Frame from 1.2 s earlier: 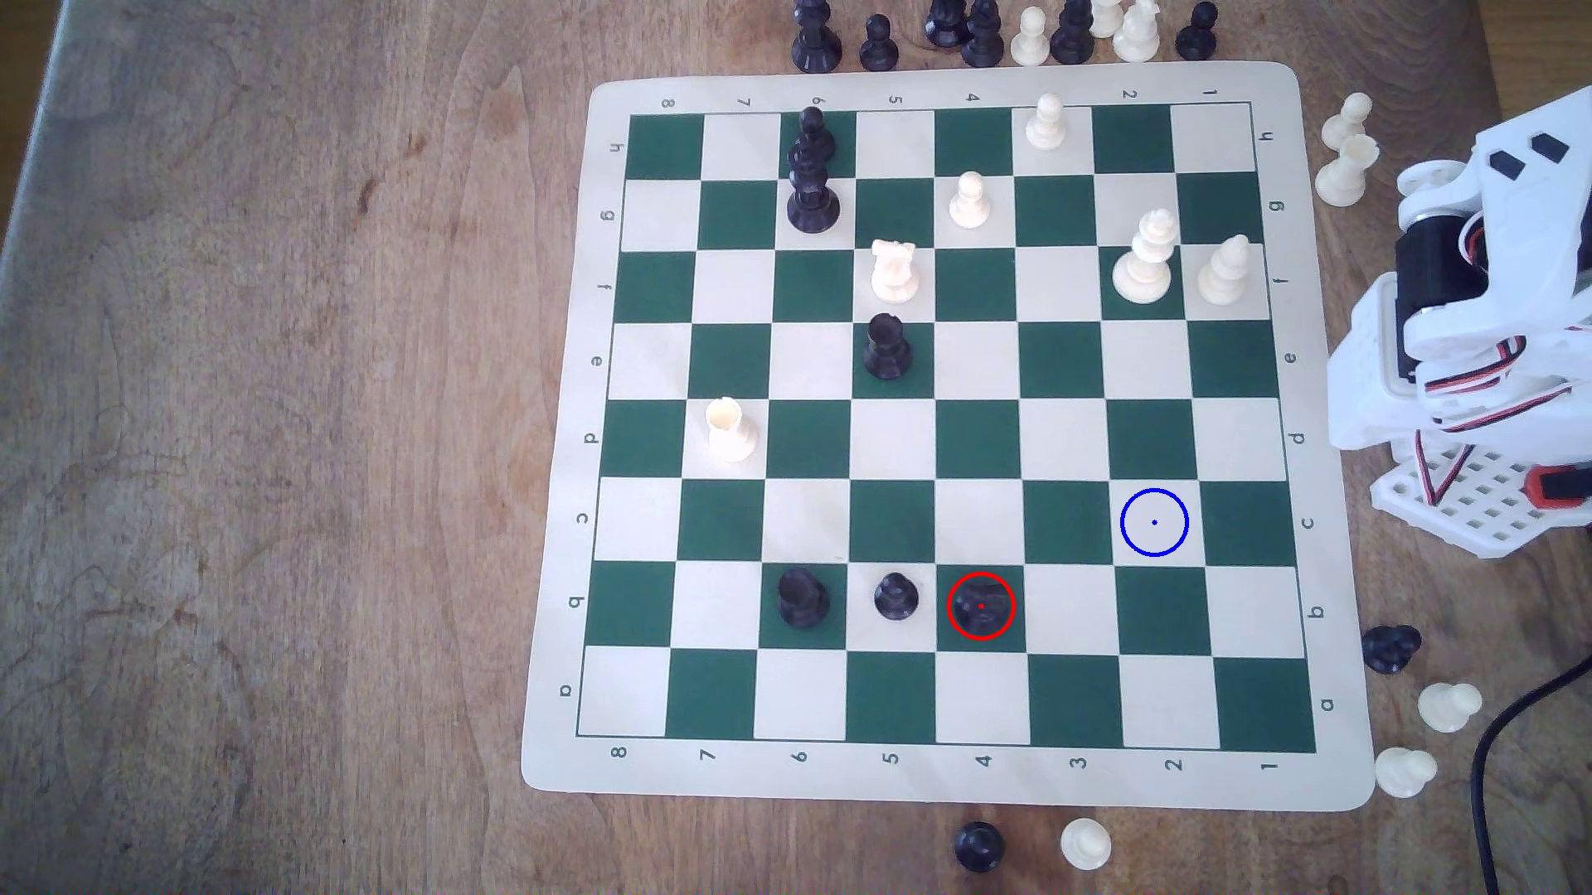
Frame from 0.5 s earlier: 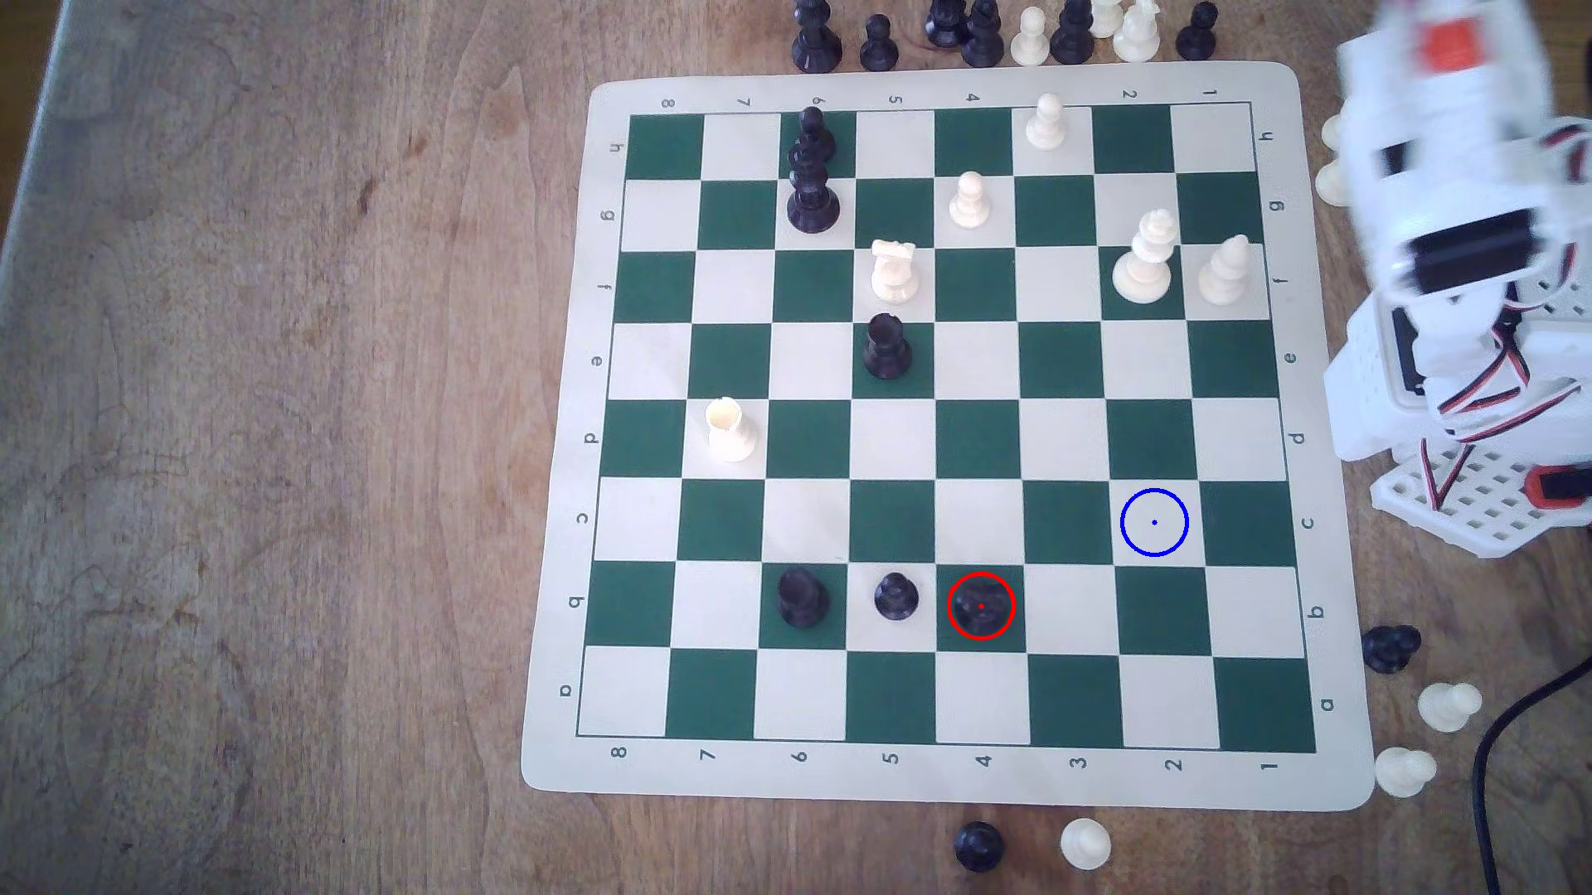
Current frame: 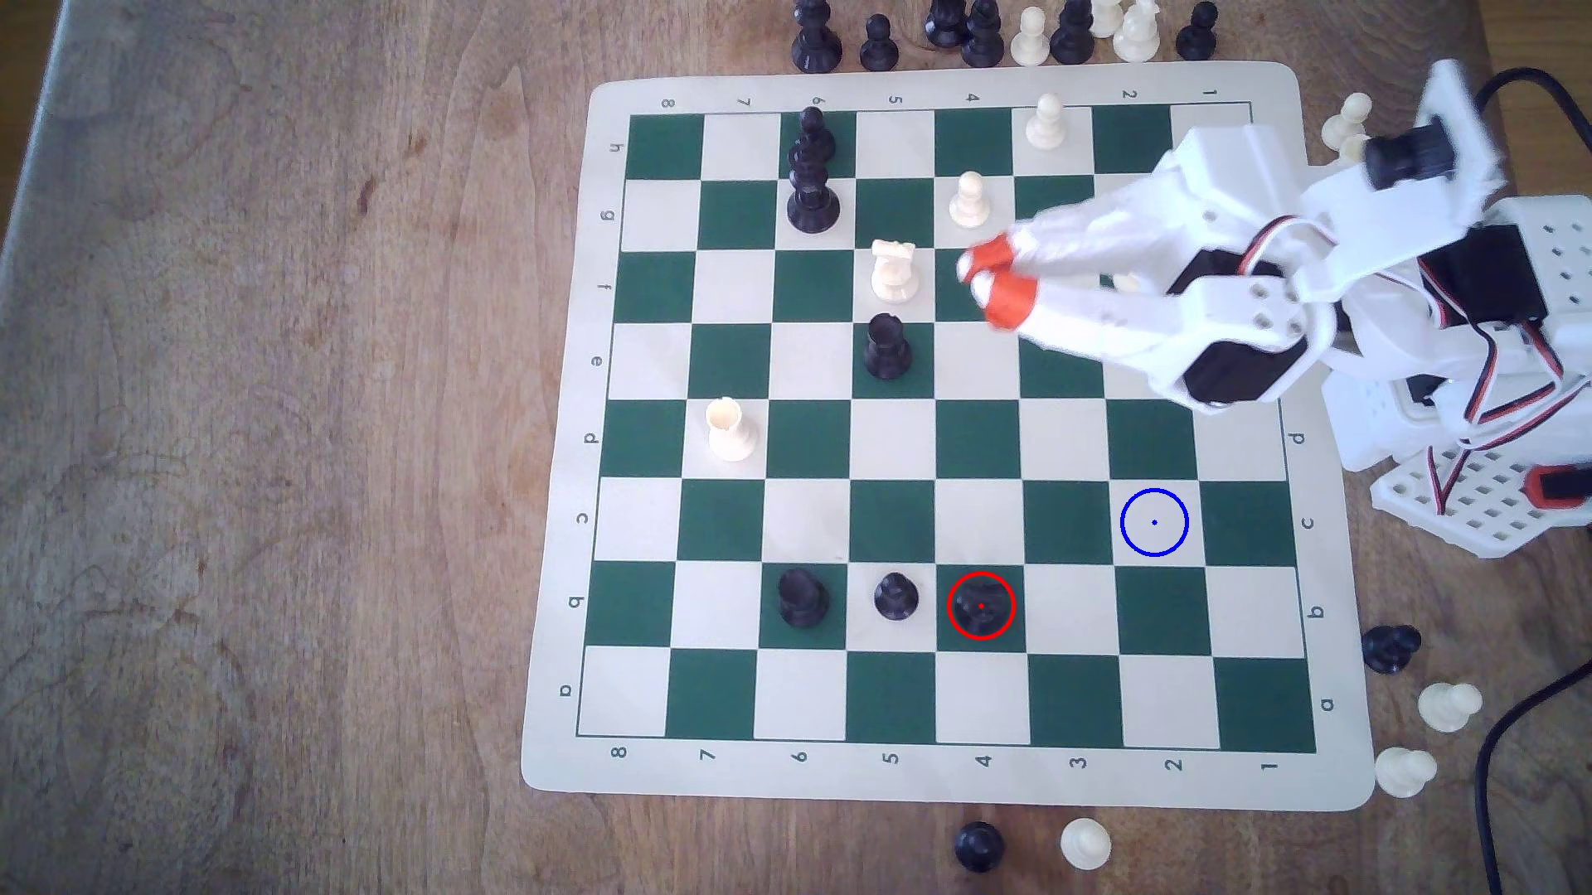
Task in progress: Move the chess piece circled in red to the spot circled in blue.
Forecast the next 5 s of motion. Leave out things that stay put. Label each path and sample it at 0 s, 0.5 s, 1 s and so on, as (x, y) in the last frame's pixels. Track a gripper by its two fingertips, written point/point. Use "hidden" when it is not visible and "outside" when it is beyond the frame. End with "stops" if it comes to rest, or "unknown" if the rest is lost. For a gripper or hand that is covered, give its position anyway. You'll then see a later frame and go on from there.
black chess piece: (980, 607) (980, 607) (980, 607) (980, 607) (980, 607) hidden hidden hidden (1082, 517) (1147, 513) (1152, 522)
gripper: (982, 263)/(982, 263) (967, 403)/(967, 403) (993, 502)/(993, 503) (989, 548)/(995, 593) (970, 575)/(976, 623) (971, 588)/(976, 618) (962, 604)/(963, 612) (969, 585)/(971, 592) (1077, 500)/(1079, 507) (1142, 494)/(1144, 501) (1142, 509)/(1144, 515)

